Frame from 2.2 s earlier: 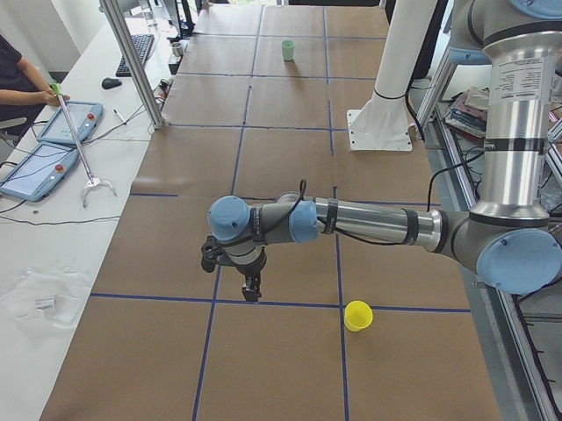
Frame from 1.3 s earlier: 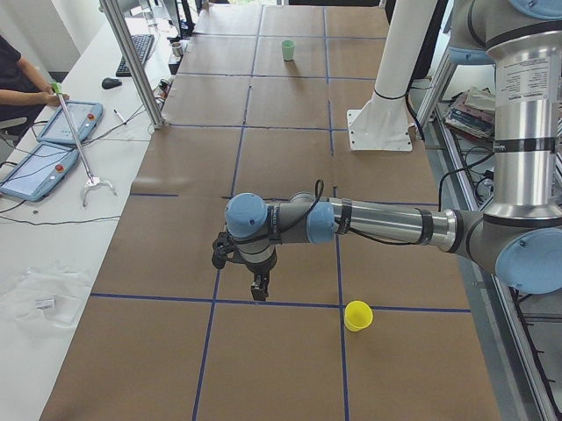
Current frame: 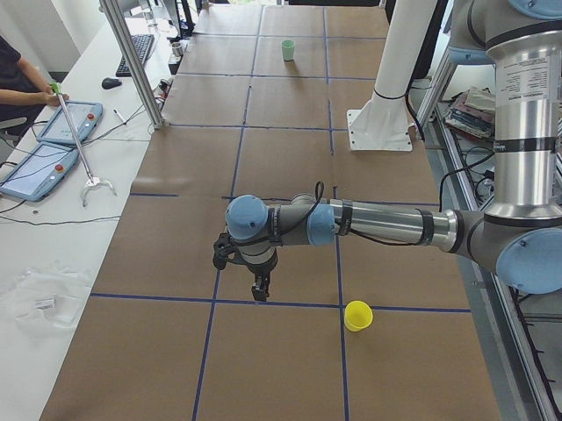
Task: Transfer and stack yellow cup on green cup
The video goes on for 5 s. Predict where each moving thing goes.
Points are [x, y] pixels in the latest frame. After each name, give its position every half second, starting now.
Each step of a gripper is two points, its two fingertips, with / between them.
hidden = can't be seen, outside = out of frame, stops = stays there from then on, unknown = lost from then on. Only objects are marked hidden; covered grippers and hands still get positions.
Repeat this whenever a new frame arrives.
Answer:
robot's left gripper: [265, 294]/[271, 263] [267, 284]/[274, 255] [272, 271]/[277, 244] [271, 259]/[267, 235] [271, 257]/[263, 237] [275, 262]/[263, 245] [296, 267]/[278, 257] [320, 284]/[294, 281] [342, 284]/[314, 288] [351, 281]/[322, 288] [357, 289]/[329, 297]

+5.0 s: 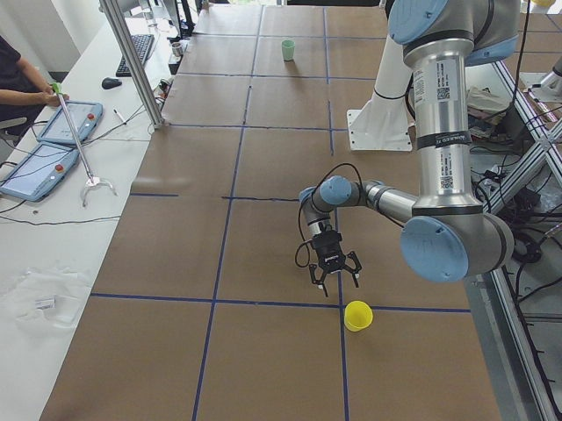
yellow cup: [358, 316] [358, 316] [358, 316] [358, 316] [358, 316] [358, 316] [356, 321] [347, 323] [313, 309] [259, 276] [224, 241]
robot's left gripper: [356, 289]/[328, 297] [362, 287]/[335, 296] [364, 294]/[338, 304] [366, 302]/[340, 313] [368, 309]/[341, 320] [369, 318]/[344, 328] [371, 330]/[351, 338] [360, 335]/[338, 340] [318, 327]/[297, 326] [254, 297]/[238, 286] [222, 260]/[211, 247]
robot's right gripper: [287, 8]/[286, 2] [288, 9]/[286, 3] [288, 10]/[287, 3] [288, 11]/[287, 4] [288, 11]/[287, 4] [288, 11]/[286, 4] [288, 11]/[286, 4] [288, 11]/[286, 5] [286, 11]/[284, 5] [283, 12]/[280, 6] [283, 16]/[278, 11]

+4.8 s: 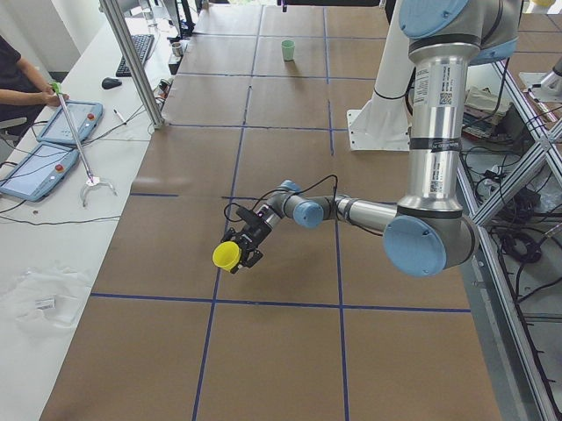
yellow cup: [227, 255] [221, 218] [215, 180] [225, 153] [239, 138] [252, 128] [261, 121] [265, 120] [268, 120] [272, 119] [274, 117]
robot's left gripper: [231, 274]/[219, 262] [210, 232]/[203, 219] [208, 195]/[208, 182] [223, 164]/[229, 152] [238, 143]/[247, 134] [252, 133]/[263, 126] [255, 128]/[267, 123] [258, 128]/[271, 124] [260, 127]/[272, 124] [264, 127]/[277, 123] [267, 122]/[280, 119]
robot's right gripper: [282, 15]/[278, 9] [284, 19]/[278, 15] [276, 26]/[272, 24] [266, 37]/[265, 34] [263, 53]/[265, 50] [261, 64]/[264, 60] [262, 71]/[265, 67] [260, 81]/[264, 76] [263, 89]/[267, 84] [265, 98]/[268, 93] [268, 102]/[271, 97]

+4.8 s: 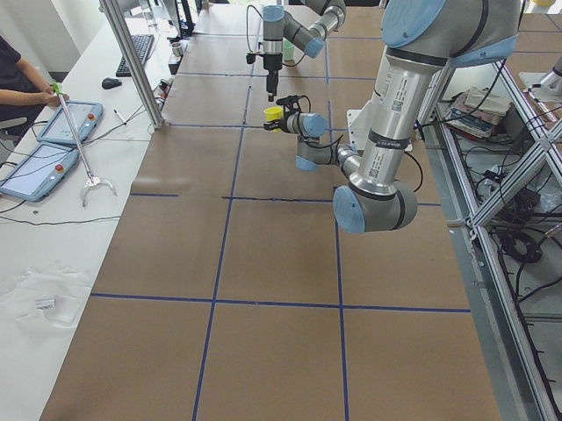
yellow cup: [274, 118] [275, 114] [276, 112] [276, 112] [276, 110] [264, 98] [247, 82] [250, 61] [254, 39] [257, 31] [268, 32]
robot's left gripper: [266, 124]/[279, 121] [267, 119]/[280, 116] [267, 117]/[280, 113] [267, 117]/[281, 113] [265, 117]/[281, 112] [265, 117]/[281, 112] [265, 117]/[282, 112] [266, 117]/[282, 112] [262, 116]/[279, 111] [245, 122]/[261, 114] [232, 136]/[247, 126]
robot's right gripper: [267, 101]/[270, 96] [270, 105]/[273, 99] [273, 108]/[276, 104] [275, 108]/[276, 107] [275, 107]/[276, 107] [263, 99]/[264, 99] [245, 75]/[245, 75] [243, 53]/[243, 53] [252, 36]/[253, 36] [260, 26]/[260, 26] [268, 23]/[269, 22]

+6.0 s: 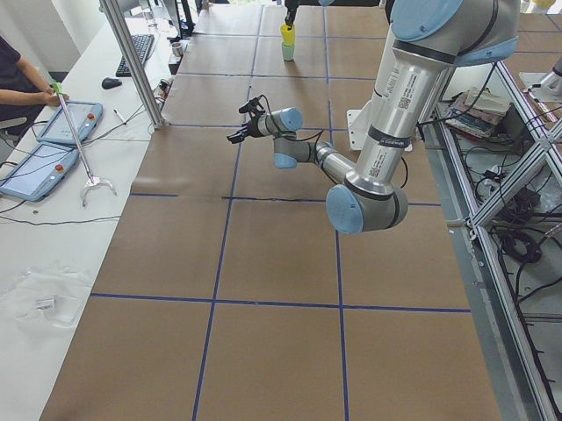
robot's left gripper: [229, 139]/[242, 128] [229, 139]/[242, 128] [229, 139]/[242, 128] [229, 140]/[242, 129] [222, 150]/[235, 139] [208, 163]/[220, 151] [199, 176]/[210, 161] [193, 199]/[208, 180] [225, 258]/[237, 231] [242, 276]/[250, 246] [243, 275]/[247, 245]
robot's right gripper: [287, 34]/[287, 34] [287, 36]/[288, 35] [286, 36]/[287, 36] [285, 38]/[288, 34] [280, 29]/[285, 23] [273, 20]/[278, 15] [269, 16]/[273, 11] [269, 10]/[272, 5] [271, 8]/[273, 3] [272, 12]/[274, 6] [273, 12]/[274, 6]

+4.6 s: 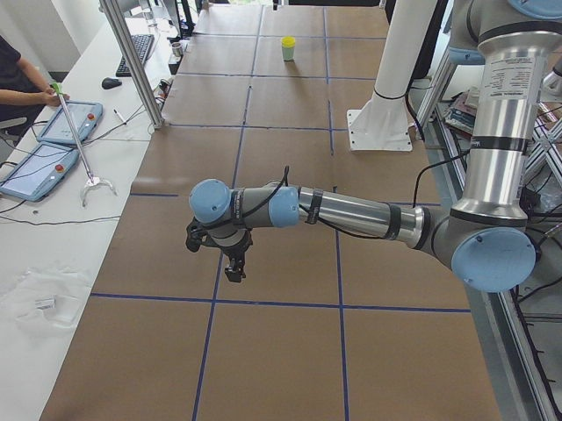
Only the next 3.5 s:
robot's left gripper: [243, 276]/[249, 246] [245, 275]/[248, 245] [259, 277]/[262, 246] [260, 280]/[264, 250] [257, 287]/[263, 257] stops

